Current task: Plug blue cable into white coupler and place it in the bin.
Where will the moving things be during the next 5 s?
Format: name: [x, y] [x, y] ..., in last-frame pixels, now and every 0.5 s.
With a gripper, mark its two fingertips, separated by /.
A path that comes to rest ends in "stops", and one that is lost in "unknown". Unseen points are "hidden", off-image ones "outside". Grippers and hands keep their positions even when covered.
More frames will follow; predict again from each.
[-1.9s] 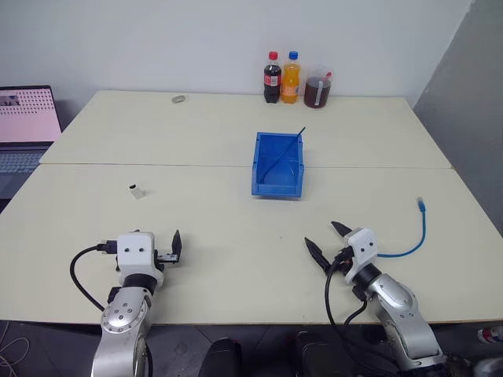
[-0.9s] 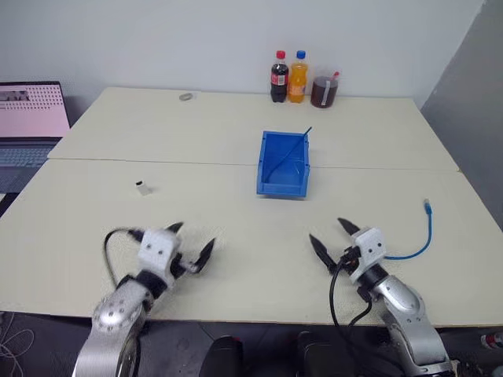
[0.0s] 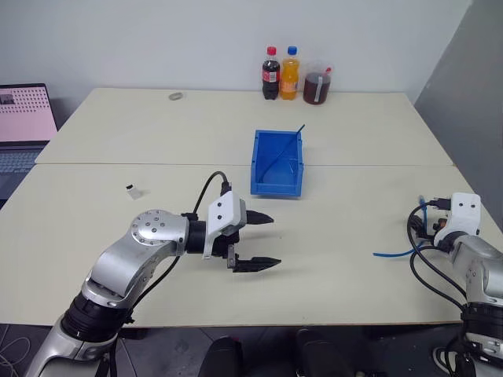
blue network cable: [413, 237] [416, 239] [395, 242] [300, 262] [294, 263] [294, 262] [293, 262] [299, 237] [310, 196] [323, 182] [329, 174]
left gripper: [274, 220]/[281, 261] [273, 222]/[280, 261] [240, 232]/[249, 269] [201, 240]/[215, 272] [199, 243]/[211, 275] [217, 246]/[225, 270] [235, 249]/[239, 265] [242, 243]/[245, 250] [251, 223]/[253, 227] [257, 216]/[259, 220] [258, 214]/[260, 219]
right gripper: [412, 216]/[444, 212] [416, 218]/[429, 215] [375, 209]/[376, 206] [258, 249]/[259, 245] [259, 265]/[257, 244] [270, 261]/[270, 235] [280, 258]/[283, 225] [276, 257]/[283, 225] [270, 248]/[278, 223] [261, 224]/[266, 212] [255, 210]/[263, 205]

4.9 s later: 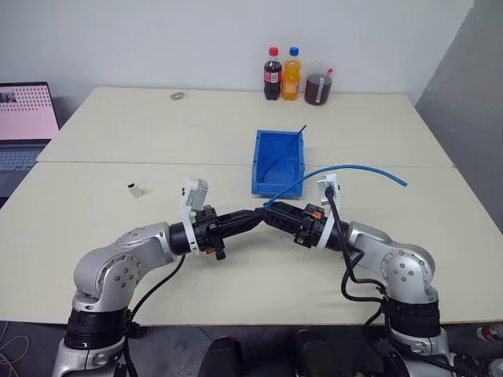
blue network cable: [329, 174] [330, 174] [330, 173] [331, 173] [328, 175] [328, 175] [328, 174] [328, 175] [334, 180] [348, 217] [334, 237]
white coupler: [136, 190] [134, 190] [133, 191] [131, 191] [131, 191] hidden hidden hidden hidden [228, 235] [241, 252]
left gripper: [260, 213]/[262, 217] [247, 218]/[255, 228] [234, 224]/[248, 239] [210, 221]/[233, 237] [111, 194]/[155, 196] [108, 192]/[149, 190] [114, 190]/[147, 186] [125, 189]/[143, 186] [141, 196]/[153, 197] [234, 232]/[240, 244] [243, 247]/[248, 262]
right gripper: [255, 210]/[263, 205] [257, 210]/[263, 204] [259, 209]/[263, 204] [260, 208]/[263, 203] [262, 210]/[264, 206] [262, 208]/[264, 204] [262, 207]/[264, 203] [262, 208]/[264, 204] [266, 212]/[270, 208] [288, 244]/[291, 239] [276, 242]/[278, 236]

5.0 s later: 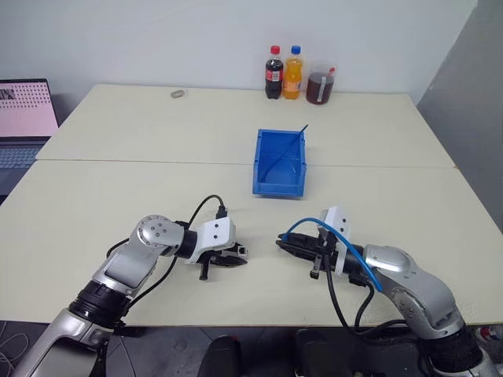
blue network cable: [334, 237] [289, 243] [282, 255] [278, 261] [277, 262] [269, 269] [268, 262] [269, 264] [278, 253] [300, 174] [313, 99]
white coupler: [241, 252] [241, 252] [240, 253] [239, 254] [238, 254] [238, 258] [237, 259] [237, 260] [243, 254] [259, 203] [278, 151]
left gripper: [243, 247]/[248, 262] [243, 247]/[248, 262] [242, 247]/[246, 263] [241, 247]/[245, 263] [240, 248]/[245, 264] [239, 251]/[244, 267] [238, 253]/[243, 268] [239, 253]/[243, 269] [232, 248]/[239, 270] [220, 219]/[232, 250] [218, 190]/[233, 219]
right gripper: [276, 242]/[278, 236] [244, 243]/[245, 236] [235, 247]/[237, 240] [232, 247]/[235, 240] [231, 249]/[233, 242] [229, 252]/[230, 246] [229, 254]/[231, 247] [229, 254]/[231, 248] [237, 246]/[240, 241] [260, 191]/[261, 185] [271, 135]/[273, 130]

